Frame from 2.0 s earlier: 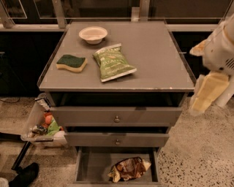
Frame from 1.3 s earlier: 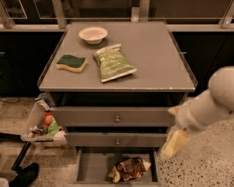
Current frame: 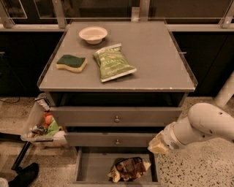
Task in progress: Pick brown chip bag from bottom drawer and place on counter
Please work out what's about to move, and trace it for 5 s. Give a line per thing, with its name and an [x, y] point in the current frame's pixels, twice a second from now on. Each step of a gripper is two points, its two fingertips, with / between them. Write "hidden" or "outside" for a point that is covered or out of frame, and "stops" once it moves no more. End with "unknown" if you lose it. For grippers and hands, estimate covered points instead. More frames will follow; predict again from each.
robot gripper: [150, 144]/[148, 149] [147, 151]/[147, 155] [144, 157]/[143, 161] [137, 160]/[136, 163] [131, 164]/[130, 168] [128, 167]/[127, 171] [128, 166]/[126, 171] [136, 154]/[131, 175] [137, 151]/[131, 179] [136, 155]/[130, 183] [135, 158]/[127, 185]

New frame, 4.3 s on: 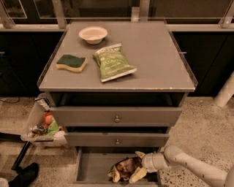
brown chip bag: [128, 169] [127, 169] [127, 167] [127, 164] [127, 164] [127, 164] [127, 163] [130, 162] [139, 156] [141, 157] [139, 155]
robot gripper: [136, 152]/[131, 182] [135, 157]/[128, 185] [135, 154]/[127, 178] [135, 150]/[127, 170] [134, 150]/[127, 168] [132, 151]/[127, 165] [131, 154]/[128, 161] [133, 154]/[131, 159] [142, 150]/[141, 154] [144, 150]/[144, 154] [144, 150]/[144, 153]

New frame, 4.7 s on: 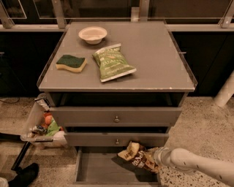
brown chip bag: [141, 157] [138, 155] [137, 154] [136, 155] [131, 155] [132, 153] [134, 151] [146, 132] [163, 122] [177, 119] [182, 114]
robot gripper: [145, 151]/[144, 154] [144, 149]/[143, 153] [144, 149]/[143, 152] [143, 149]/[141, 152] [139, 148]/[137, 152] [141, 146]/[139, 150] [144, 143]/[142, 147] [161, 125]/[159, 129] [181, 112]/[178, 119] [198, 105]/[195, 113] [203, 100]/[201, 108]

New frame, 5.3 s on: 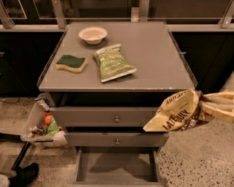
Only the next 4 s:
brown chip bag: [182, 111] [182, 90] [177, 73] [166, 61] [150, 55] [150, 49] [149, 50] [149, 56] [149, 56]
robot gripper: [203, 96]/[200, 104] [200, 73]/[198, 81] [188, 55]/[186, 63] [171, 43]/[169, 50] [150, 37]/[149, 43] [152, 30]/[151, 36] [151, 31]/[150, 37] [152, 25]/[153, 47] [156, 17]/[159, 54]

